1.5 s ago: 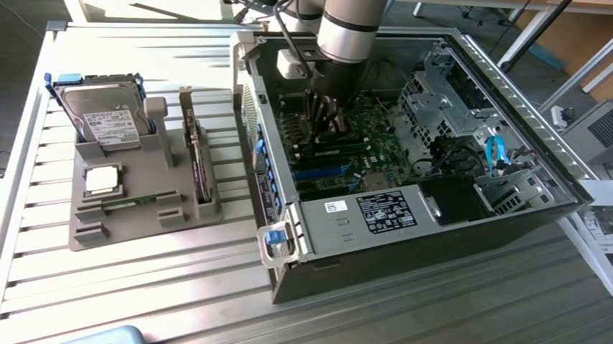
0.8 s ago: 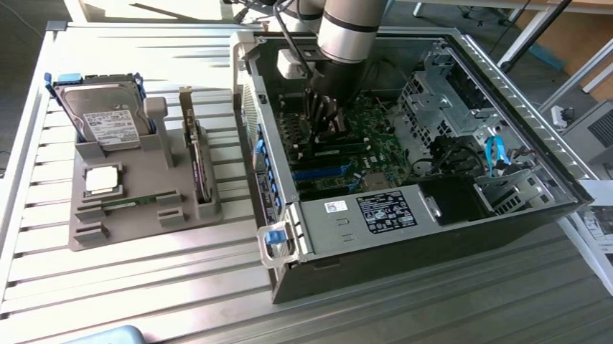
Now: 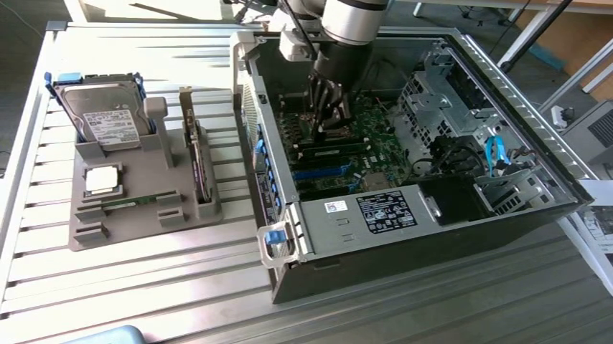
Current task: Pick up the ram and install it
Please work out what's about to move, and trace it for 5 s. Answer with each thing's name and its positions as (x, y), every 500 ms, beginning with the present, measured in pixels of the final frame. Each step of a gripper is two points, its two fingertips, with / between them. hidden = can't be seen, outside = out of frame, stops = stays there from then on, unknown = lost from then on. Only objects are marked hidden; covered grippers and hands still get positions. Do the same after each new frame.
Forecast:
gripper: (297, 165)/(297, 165) (298, 157)/(298, 157) (305, 155)/(305, 155) (317, 154)/(317, 154) (331, 153)/(331, 153) (343, 153)/(343, 153) stops

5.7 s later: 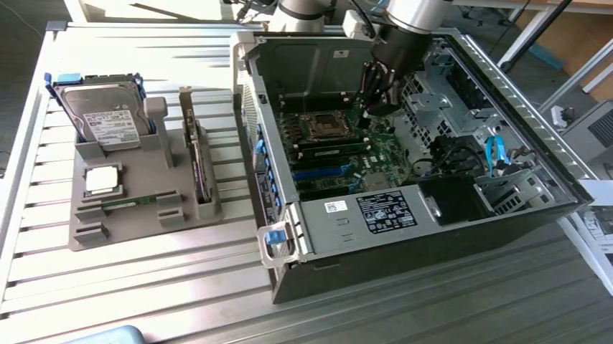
gripper: (344, 151)/(344, 151) (342, 150)/(342, 150) (341, 149)/(341, 149) (339, 148)/(339, 148) (338, 147)/(338, 147) (337, 146)/(336, 146) (336, 144)/(336, 145) (335, 143)/(335, 143) stops

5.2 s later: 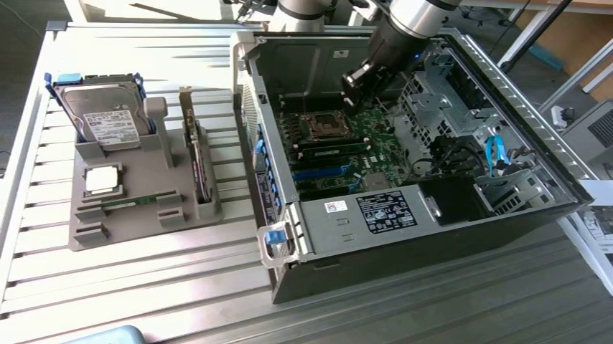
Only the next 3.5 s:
gripper: (333, 139)/(333, 139) (333, 138)/(333, 138) (333, 137)/(333, 137) (333, 136)/(333, 136) (338, 137)/(337, 137) (345, 137)/(345, 137) (346, 137)/(346, 137) (348, 143)/(348, 143)

